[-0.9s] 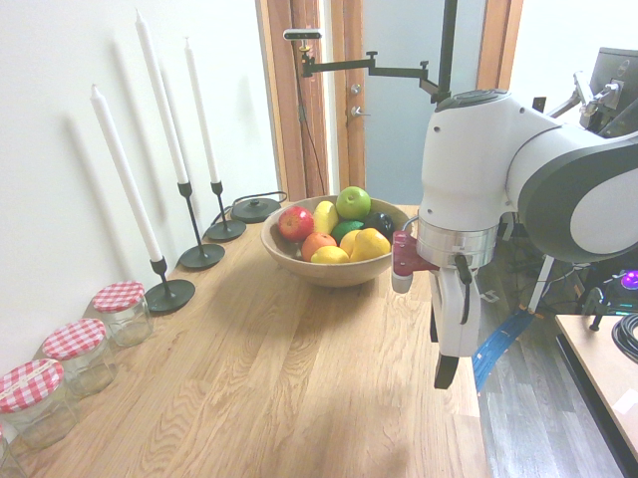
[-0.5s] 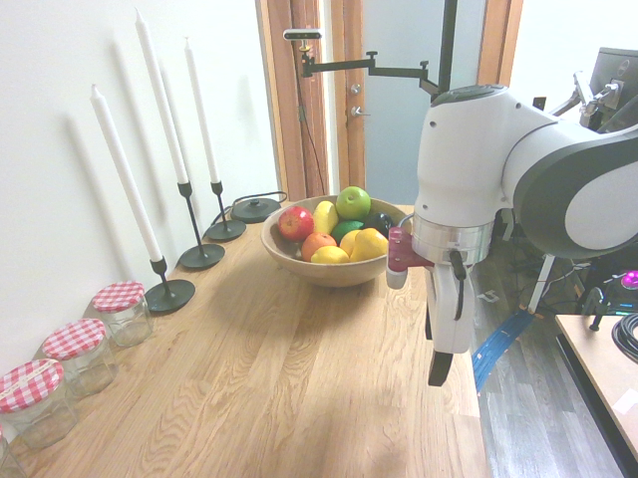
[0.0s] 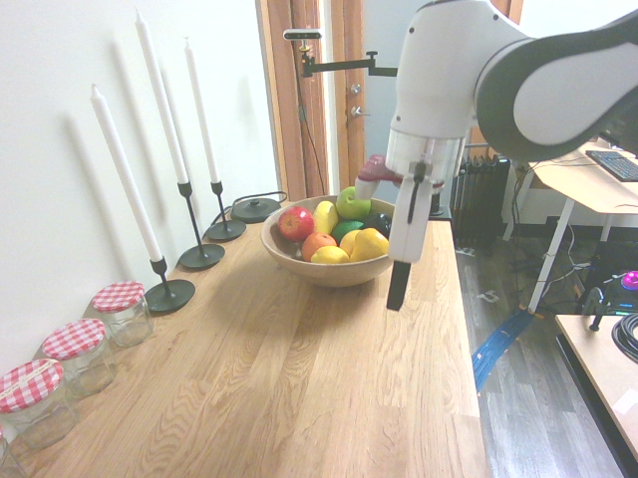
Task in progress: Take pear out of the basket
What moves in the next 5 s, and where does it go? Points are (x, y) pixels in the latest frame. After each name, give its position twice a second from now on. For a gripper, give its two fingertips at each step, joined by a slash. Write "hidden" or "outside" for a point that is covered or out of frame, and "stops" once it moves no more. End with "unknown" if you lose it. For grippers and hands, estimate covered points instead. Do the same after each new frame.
yellow pear: (369, 247) (369, 247) (369, 247) (369, 247) (370, 248) (368, 247) (354, 223) (319, 233) (293, 288) (280, 354) (280, 373)
gripper: (401, 268)/(394, 298) (394, 203)/(379, 219) (381, 216)/(364, 232) (380, 239)/(362, 256) (377, 244)/(359, 261) (375, 245)/(360, 259) (362, 224)/(349, 235) (329, 211)/(315, 224) (291, 295)/(275, 323) (283, 345)/(268, 376) (286, 356)/(271, 388)

